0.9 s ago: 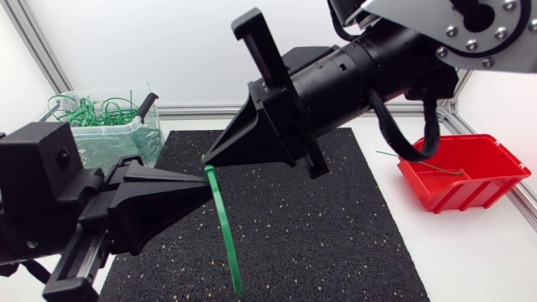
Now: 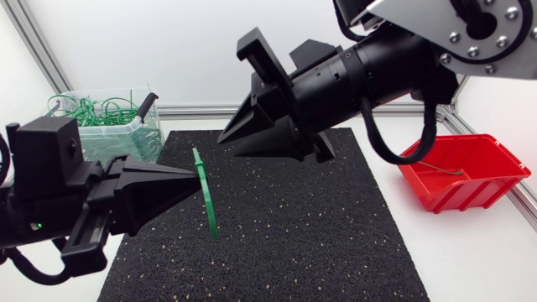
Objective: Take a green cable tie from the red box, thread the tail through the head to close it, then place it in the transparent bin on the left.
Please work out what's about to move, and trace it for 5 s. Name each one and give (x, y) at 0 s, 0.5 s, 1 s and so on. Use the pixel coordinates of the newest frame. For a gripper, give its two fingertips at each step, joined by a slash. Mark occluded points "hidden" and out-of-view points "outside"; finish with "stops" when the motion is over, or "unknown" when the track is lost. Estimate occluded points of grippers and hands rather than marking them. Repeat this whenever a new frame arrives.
green cable tie: (206, 194) (148, 136) (89, 78) (72, 74) (82, 106) (84, 112) stops
robot's left gripper: (207, 182)/(207, 182) (139, 139)/(139, 139) (54, 51)/(54, 51) (70, 59)/(77, 60) (50, 62)/(91, 67) (30, 77)/(80, 83) (19, 107)/(76, 114) (29, 148)/(85, 152) (57, 183)/(107, 185) (61, 188)/(110, 189) (61, 188)/(110, 189)
robot's right gripper: (214, 142)/(230, 155) (279, 150)/(300, 150) (332, 135)/(356, 130) (356, 137)/(380, 132) (383, 134)/(410, 129) (438, 120)/(468, 117) (483, 136)/(511, 137) (505, 157)/(535, 159) (497, 154)/(528, 156) (472, 159)/(502, 159) (443, 173)/(468, 172)

